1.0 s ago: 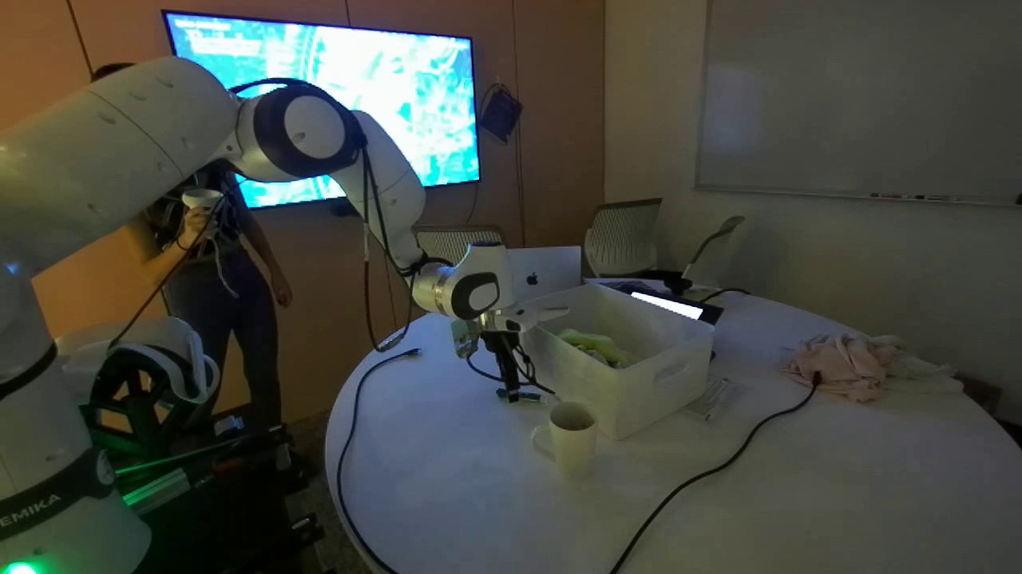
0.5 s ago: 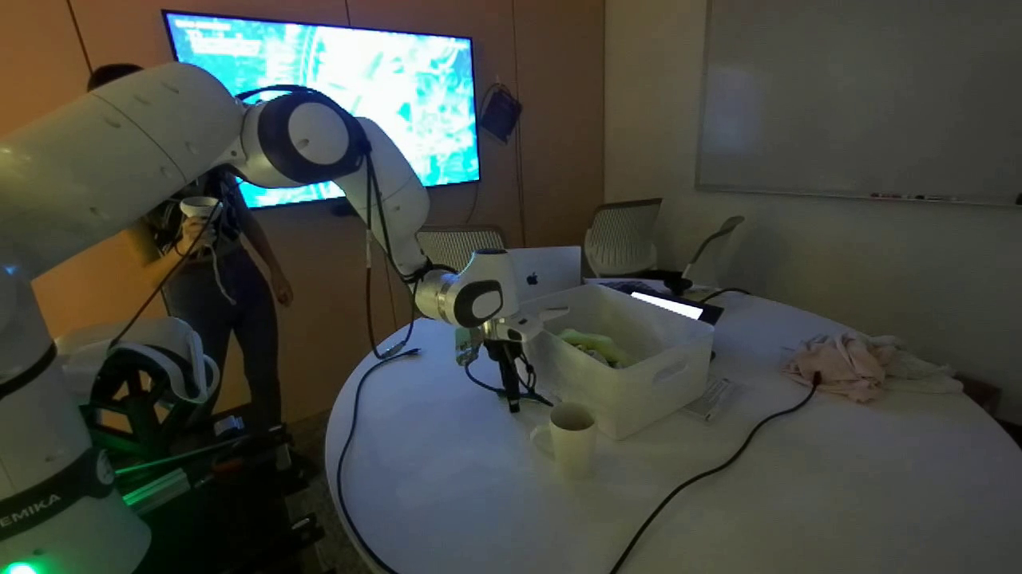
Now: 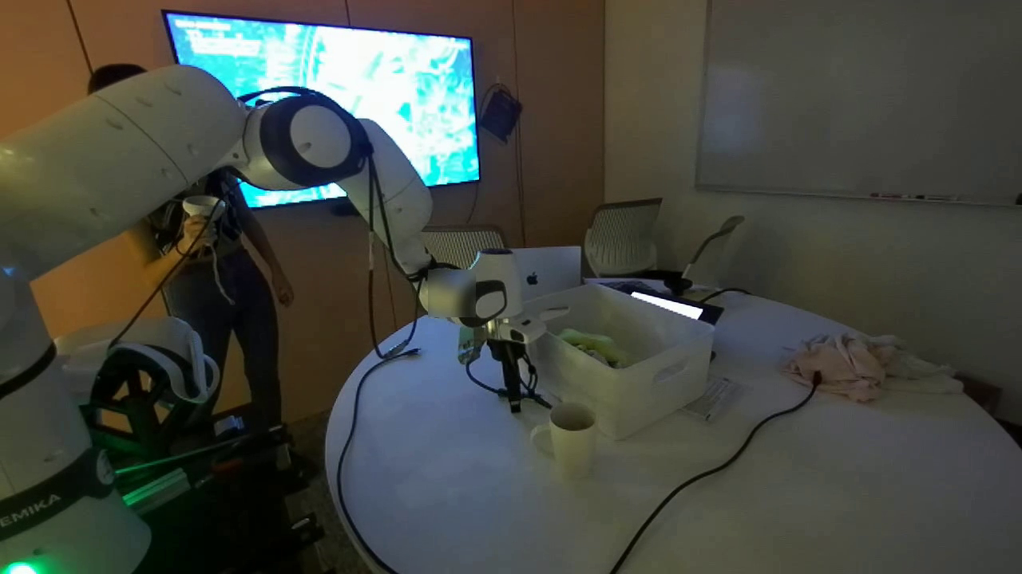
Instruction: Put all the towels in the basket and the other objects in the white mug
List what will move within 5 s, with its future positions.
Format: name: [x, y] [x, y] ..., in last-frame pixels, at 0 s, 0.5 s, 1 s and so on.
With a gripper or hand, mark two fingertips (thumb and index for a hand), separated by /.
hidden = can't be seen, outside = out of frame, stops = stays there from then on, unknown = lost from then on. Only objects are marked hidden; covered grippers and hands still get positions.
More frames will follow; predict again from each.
green marker: [521, 395] [520, 396] [517, 399] [503, 414] [489, 428] [476, 442] [474, 446] [490, 430] [515, 402] [535, 381] [550, 380]
human hand on the left: [196, 210]/[216, 218] [193, 199]/[209, 205] [171, 191]/[187, 198] outside outside outside outside outside [83, 137]/[98, 144] [106, 152]/[128, 159] [115, 155]/[138, 163]
human hand on the right: [279, 297]/[286, 306] [279, 299]/[285, 308] [268, 305]/[273, 316] [259, 308]/[265, 319] [249, 312]/[256, 323] stops
gripper: [517, 411]/[513, 390] [517, 402]/[516, 394] [510, 403]/[510, 399] [500, 417]/[500, 413] [482, 435]/[481, 431] [468, 449]/[468, 445] [463, 455]/[463, 451] [479, 441]/[480, 437] [505, 411]/[507, 408] [526, 390]/[527, 386] [539, 390]/[541, 386]

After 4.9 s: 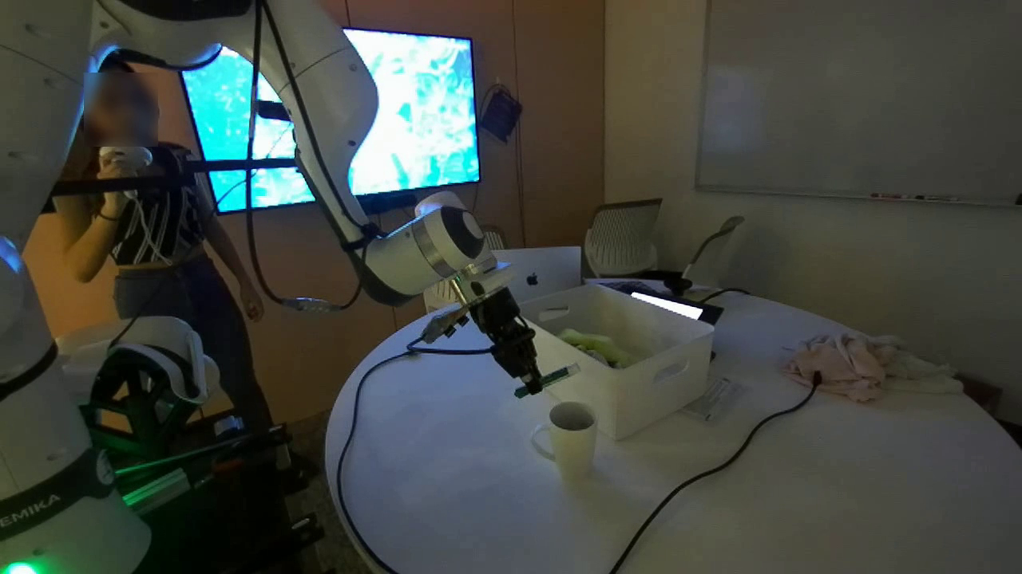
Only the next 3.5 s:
green marker: [548, 379] [561, 382] [573, 386] [586, 395] [582, 394] [575, 385] [580, 399] [584, 413]
human hand on the left: [115, 155]/[137, 163] [117, 157]/[141, 167] [117, 171]/[141, 179] [113, 172]/[135, 182] [121, 171]/[141, 182] [106, 168]/[124, 178] [93, 110]/[113, 122] [81, 53]/[103, 66]
gripper: [538, 390]/[540, 385] [554, 389]/[556, 385] [566, 396]/[568, 391] [578, 407]/[581, 402] [575, 406]/[578, 401] [571, 394]/[574, 390] [562, 391]/[572, 377] [543, 346]/[550, 331]

